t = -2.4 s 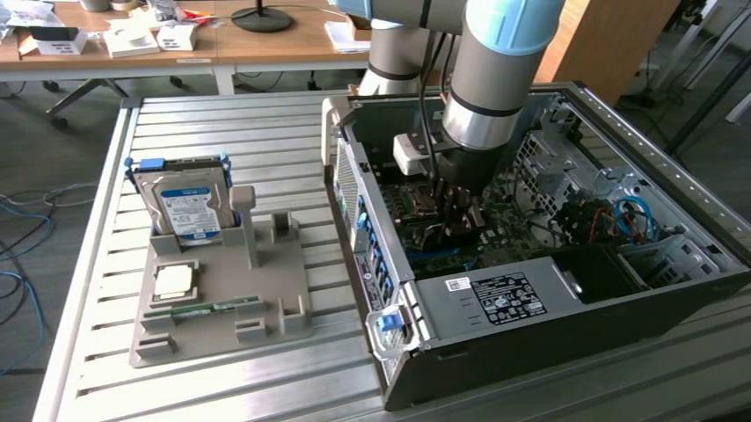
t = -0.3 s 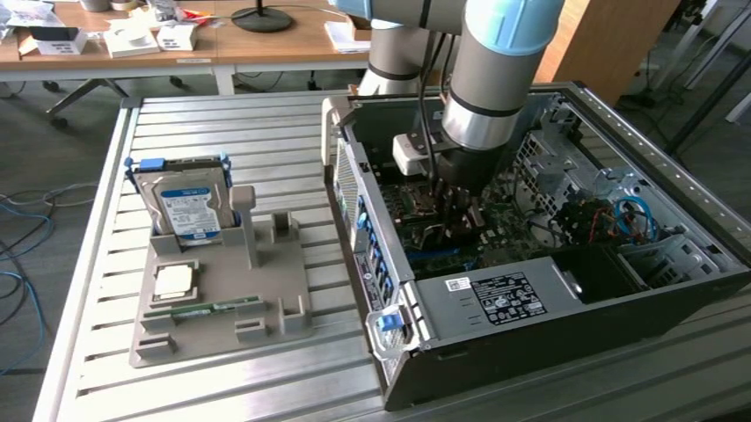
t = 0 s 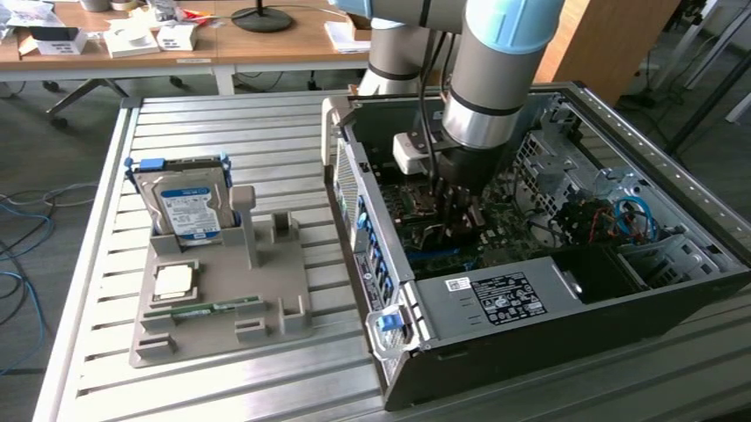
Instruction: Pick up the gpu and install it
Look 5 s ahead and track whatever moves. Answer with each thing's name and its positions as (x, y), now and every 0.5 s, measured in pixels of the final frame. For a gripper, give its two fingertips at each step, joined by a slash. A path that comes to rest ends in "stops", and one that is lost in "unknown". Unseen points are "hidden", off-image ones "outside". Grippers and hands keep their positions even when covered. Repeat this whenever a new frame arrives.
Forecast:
gripper: (439, 225)/(446, 238) (441, 221)/(448, 234) (443, 214)/(450, 227) (446, 207)/(453, 220) (448, 200)/(455, 214) (450, 192)/(458, 205) (454, 183)/(461, 196) (455, 177)/(464, 190) stops

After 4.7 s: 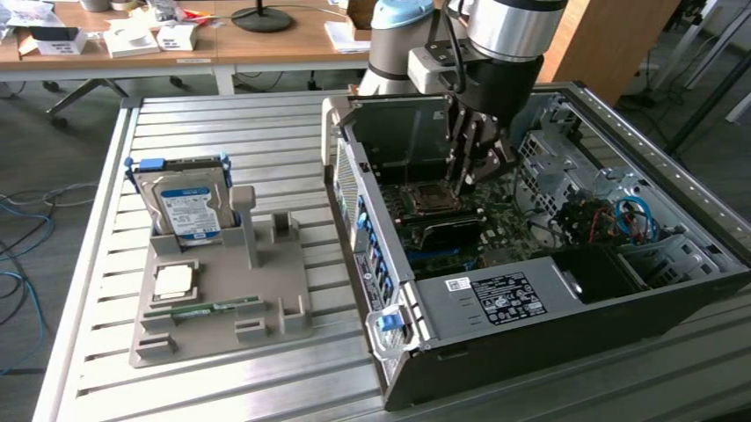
gripper: (455, 177)/(464, 190) (458, 181)/(461, 186) (459, 183)/(460, 183) (459, 183)/(460, 183) (459, 183)/(460, 184) (454, 198)/(454, 199) (452, 203)/(453, 204) (451, 208)/(451, 208) stops

